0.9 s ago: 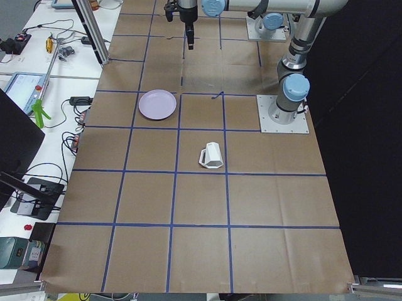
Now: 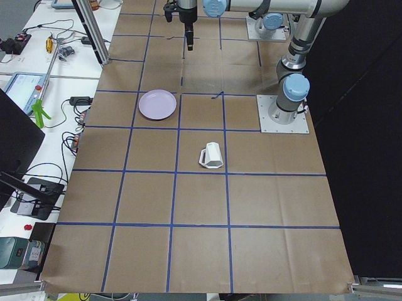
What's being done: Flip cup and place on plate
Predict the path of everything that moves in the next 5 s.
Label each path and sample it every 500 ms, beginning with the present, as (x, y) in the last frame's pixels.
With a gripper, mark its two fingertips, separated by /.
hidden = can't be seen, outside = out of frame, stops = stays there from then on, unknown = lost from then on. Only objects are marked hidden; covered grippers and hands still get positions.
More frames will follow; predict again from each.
white faceted mug: (212, 156) (212, 156) (212, 156) (212, 156) (212, 156) (212, 156) (212, 156) (212, 156) (212, 156) (211, 153) (209, 144)
black robot gripper: (190, 51)/(190, 46) (193, 83)/(193, 78) (196, 115)/(196, 109) (203, 127)/(204, 128) (212, 138)/(212, 146) (213, 146)/(214, 155) (213, 154)/(214, 163) (213, 153)/(213, 162) (212, 152)/(213, 160) (212, 151)/(212, 154) (209, 142)/(210, 146)

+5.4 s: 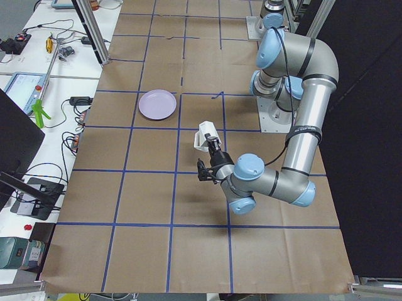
white faceted mug: (207, 136) (200, 112) (184, 97) (168, 83) (154, 72) (152, 84) (150, 97) stops
black robot gripper: (207, 135)/(208, 138) (202, 108)/(202, 111) (186, 92)/(186, 93) (170, 76)/(170, 75) (156, 64)/(156, 62) (154, 77)/(154, 75) (153, 89)/(153, 87) (162, 79)/(162, 76) (171, 69)/(171, 66) (180, 60)/(180, 55) (188, 49)/(188, 45)

